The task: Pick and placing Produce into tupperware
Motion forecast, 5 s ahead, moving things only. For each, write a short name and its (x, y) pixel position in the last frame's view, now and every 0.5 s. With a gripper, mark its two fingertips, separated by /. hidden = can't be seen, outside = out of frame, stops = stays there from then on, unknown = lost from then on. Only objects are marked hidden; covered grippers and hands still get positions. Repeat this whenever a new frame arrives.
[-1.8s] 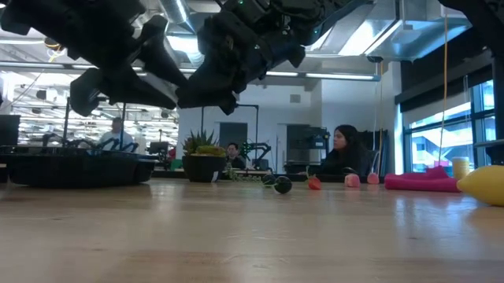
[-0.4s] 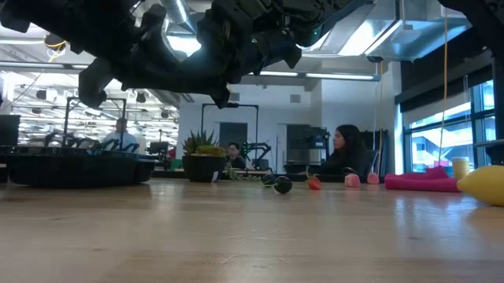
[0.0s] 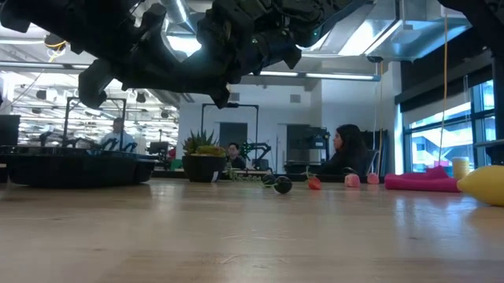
dark round toy berry: (167, 79) (180, 83) (130, 122) (83, 152) hidden hidden hidden hidden hidden hidden hidden
dark round toy berry: (283, 185) (283, 185) (283, 185) (283, 185) (283, 185) (283, 185) (283, 185) (281, 185) (270, 183) (248, 168) (207, 129)
robot's left gripper: (191, 81)/(187, 89) (190, 82)/(187, 89) (140, 122)/(136, 126) (89, 151)/(87, 154) (109, 143)/(103, 149) (157, 116)/(150, 120) (157, 116)/(150, 120) (157, 116)/(150, 120) (157, 116)/(150, 120) (157, 116)/(151, 119) (167, 106)/(151, 119)
robot's right gripper: (172, 74)/(172, 85) (182, 83)/(183, 102) (207, 119)/(208, 135) (204, 117)/(206, 133) (251, 160)/(247, 163) (277, 171)/(269, 169) (281, 180)/(272, 177) (285, 191)/(276, 185) (290, 204)/(283, 199) (250, 174)/(248, 172) (202, 131)/(202, 134)

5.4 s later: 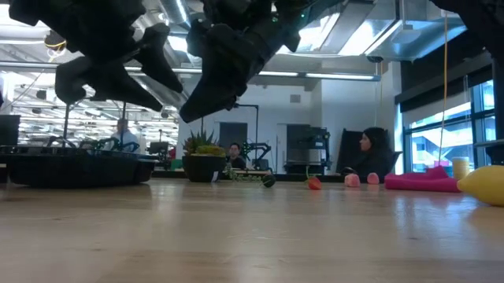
dark round toy berry: (188, 113) (184, 106) (182, 101) (181, 102) (180, 101) (179, 96) (176, 98) (143, 128) (107, 136) (85, 131) (76, 146)
robot's left gripper: (182, 92)/(163, 108) (195, 100)/(180, 118) (196, 98)/(186, 110) (195, 100)/(187, 109) (192, 99)/(179, 114) (191, 98)/(184, 108) (190, 95)/(183, 105) (145, 133)/(138, 141) (125, 135)/(119, 141) (76, 133)/(75, 136) (76, 135)/(78, 139)
robot's right gripper: (186, 115)/(187, 120) (182, 108)/(182, 114) (177, 101)/(177, 106) (177, 100)/(177, 106) (177, 100)/(177, 106) (174, 95)/(174, 102) (181, 95)/(180, 112) (222, 137)/(222, 144) stops

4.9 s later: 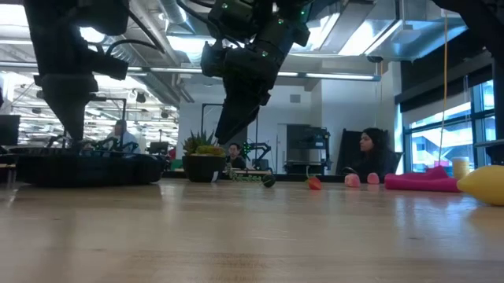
dark round toy berry: (269, 180) (269, 180) (269, 180) (269, 180) (269, 180) (269, 180) (269, 180) (269, 180) (238, 154) (205, 125) (193, 110)
robot's left gripper: (77, 135)/(79, 139) (98, 130)/(102, 136) (178, 107)/(181, 112) (205, 116)/(201, 118) (202, 121)/(197, 124) (202, 121)/(197, 124) (202, 121)/(197, 124) (202, 121)/(197, 124) (199, 121)/(198, 126) (203, 114)/(195, 128) (205, 106)/(196, 124)
robot's right gripper: (222, 138)/(223, 144) (232, 141)/(230, 147) (263, 152)/(259, 155) (272, 168)/(263, 166) (268, 171)/(260, 168) (274, 183)/(265, 179) (269, 185)/(263, 181) (271, 193)/(267, 191) (247, 173)/(247, 173) (198, 122)/(199, 126) (187, 108)/(187, 114)

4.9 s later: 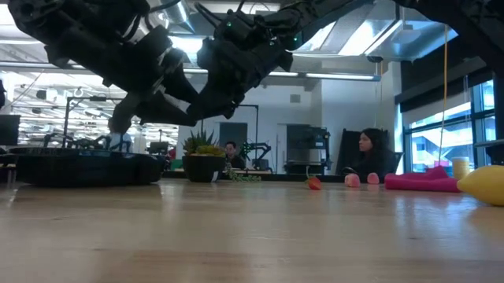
dark round toy berry: (194, 112) (191, 103) (193, 103) (170, 114) (94, 125) hidden hidden hidden hidden hidden hidden
red toy strawberry: (314, 183) (314, 183) (314, 183) (314, 183) (314, 183) (316, 183) (318, 183) (320, 183) (320, 183) (317, 184) (299, 178)
robot's left gripper: (205, 107)/(197, 124) (204, 106)/(198, 116) (203, 105)/(198, 114) (181, 116)/(178, 124) (95, 125)/(94, 127) (76, 136)/(75, 139) (120, 127)/(123, 133) (180, 107)/(183, 111) (177, 138)/(181, 140) (183, 134)/(187, 136) (182, 134)/(186, 136)
robot's right gripper: (188, 110)/(188, 116) (184, 98)/(183, 105) (190, 97)/(190, 112) (232, 139)/(233, 151) (232, 141)/(233, 151) (237, 143)/(238, 153) (287, 161)/(283, 165) (314, 189)/(309, 184) (323, 193)/(317, 189) (329, 192)/(324, 190) (321, 191)/(319, 190)

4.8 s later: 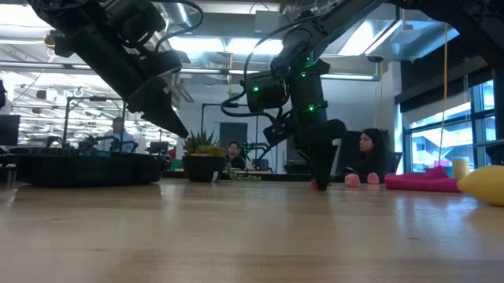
red toy strawberry: (317, 184) (271, 170) (232, 142) (200, 119) (197, 115) (194, 111) (190, 107) (188, 103) (187, 102) (171, 115) (151, 135)
robot's left gripper: (182, 134)/(186, 136) (186, 132)/(182, 140) (202, 114)/(190, 127) (203, 106)/(193, 117) (201, 108)/(193, 118) (204, 106)/(188, 124) (204, 105)/(190, 121) (202, 105)/(196, 113) (203, 105)/(197, 113) (193, 116)/(189, 123) (150, 142)/(147, 146)
robot's right gripper: (325, 192)/(323, 191) (275, 175)/(274, 176) (212, 134)/(210, 138) (201, 124)/(200, 128) (199, 116)/(197, 121) (196, 113)/(194, 118) (189, 108)/(188, 113) (188, 101)/(186, 108) (188, 102)/(186, 109) (232, 133)/(230, 144) (245, 146)/(245, 152)

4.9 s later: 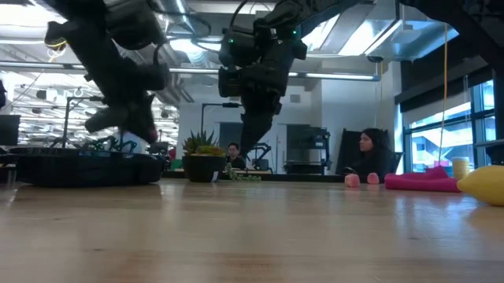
pink toy fruit: (352, 181) (352, 181) (352, 181) (353, 181) (355, 181) (358, 181) (359, 181) (359, 181) (358, 181) (352, 180) (302, 161)
robot's left gripper: (156, 135)/(154, 140) (150, 138)/(148, 146) (150, 139)/(148, 146) (150, 141)/(147, 148) (149, 141)/(148, 147) stops
robot's right gripper: (245, 145)/(245, 152) (261, 149)/(260, 156) (347, 173)/(343, 173) (352, 153)/(352, 152) (339, 160)/(349, 160) (345, 187)/(355, 185) (352, 190)/(360, 188) (366, 188)/(373, 186) (361, 188)/(368, 186) (360, 186)/(362, 186) (306, 168)/(308, 170)

